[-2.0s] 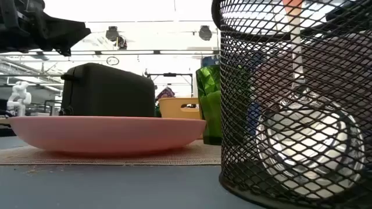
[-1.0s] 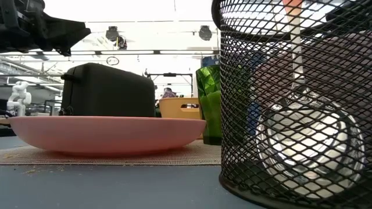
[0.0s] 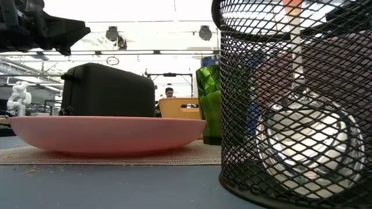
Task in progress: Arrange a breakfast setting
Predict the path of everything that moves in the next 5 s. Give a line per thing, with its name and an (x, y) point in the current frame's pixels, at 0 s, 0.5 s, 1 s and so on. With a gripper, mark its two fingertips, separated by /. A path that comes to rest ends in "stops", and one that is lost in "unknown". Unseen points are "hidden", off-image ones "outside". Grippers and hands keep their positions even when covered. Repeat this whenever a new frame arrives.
robot's left gripper: (92, 30)/(86, 25) (83, 1)/outside outside outside outside outside (210, 32)/(214, 30) (209, 38)/(212, 36) (214, 58)/(217, 58) (213, 63)/(216, 62) (211, 63)/(215, 63)

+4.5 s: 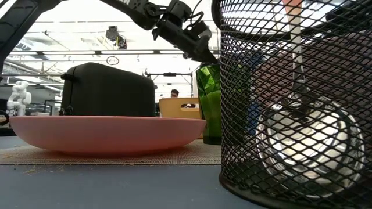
blue cereal box: (233, 96) (233, 96) (233, 96) (233, 94) (235, 88) (237, 84) (239, 81) (233, 64) (228, 49) (225, 36) (224, 31)
robot's left gripper: (213, 63)/(216, 62) (211, 63)/(215, 63) (212, 63)/(213, 63) (215, 60)/(215, 60) (216, 49)/(216, 49) (218, 46)/(218, 46) (219, 42)/(219, 42) (212, 24)/(212, 24) (200, 5)/(200, 5) outside outside
robot's right gripper: (288, 66)/(288, 66) (288, 66)/(288, 66) (288, 66)/(288, 66) (288, 66)/(288, 66) (288, 66)/(288, 66) (288, 66)/(288, 66) (286, 46)/(286, 46) (289, 30)/(282, 38) (286, 27)/(280, 42) (278, 18)/(275, 32) (266, 15)/(267, 27)

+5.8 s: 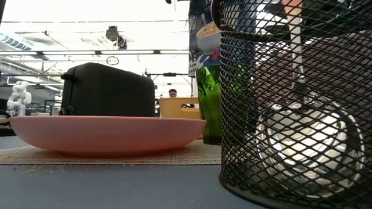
blue cereal box: (224, 31) (223, 31) (223, 31) (223, 31) (224, 30) (225, 27) (228, 22) (227, 11) (225, 1) (225, 0) (228, 0)
robot's left gripper: outside outside outside outside outside outside outside outside (147, 5)/outside (163, 21)/(165, 7) (180, 28)/(186, 5)
robot's right gripper: (263, 12)/(264, 30) (253, 22)/(258, 39) (233, 23)/(244, 34) (225, 26)/(235, 34) (227, 28)/(234, 34) (227, 29)/(234, 34) (230, 20)/(237, 28) outside/(241, 8) outside outside outside

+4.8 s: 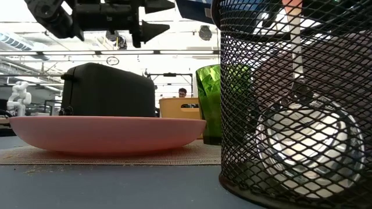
blue cereal box: (226, 0) (233, 0) (237, 0) stops
robot's left gripper: (171, 27)/(175, 5) (196, 19)/outside (206, 2)/outside outside outside outside outside outside outside outside outside
robot's right gripper: outside outside outside outside outside outside outside outside outside outside outside/(252, 1)

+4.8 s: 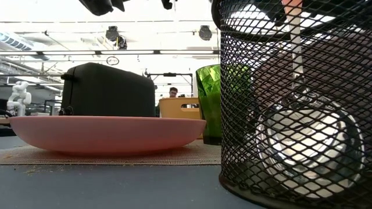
blue cereal box: (238, 0) (237, 0) (236, 0) (234, 0) (232, 0) (230, 0) (229, 0) (228, 0) (225, 0) (216, 0) (204, 0)
robot's right gripper: outside/(250, 3) outside/(251, 1) outside outside outside outside outside outside outside/(240, 9) outside/(248, 22) (264, 10)/(255, 31)

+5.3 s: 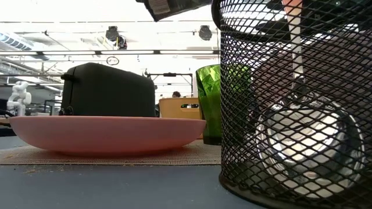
blue cereal box: (196, 0) (189, 0) (191, 0) (196, 1) (202, 5) (204, 8) stops
robot's right gripper: (264, 9)/(256, 30) (264, 9)/(256, 30) (264, 10)/(256, 30) (264, 11)/(255, 31) (264, 14)/(255, 33) (264, 14)/(255, 33) (269, 10)/(256, 32) (278, 4)/(260, 31) (285, 26)/(267, 58) (294, 39)/(274, 72) (314, 13)/(278, 50)

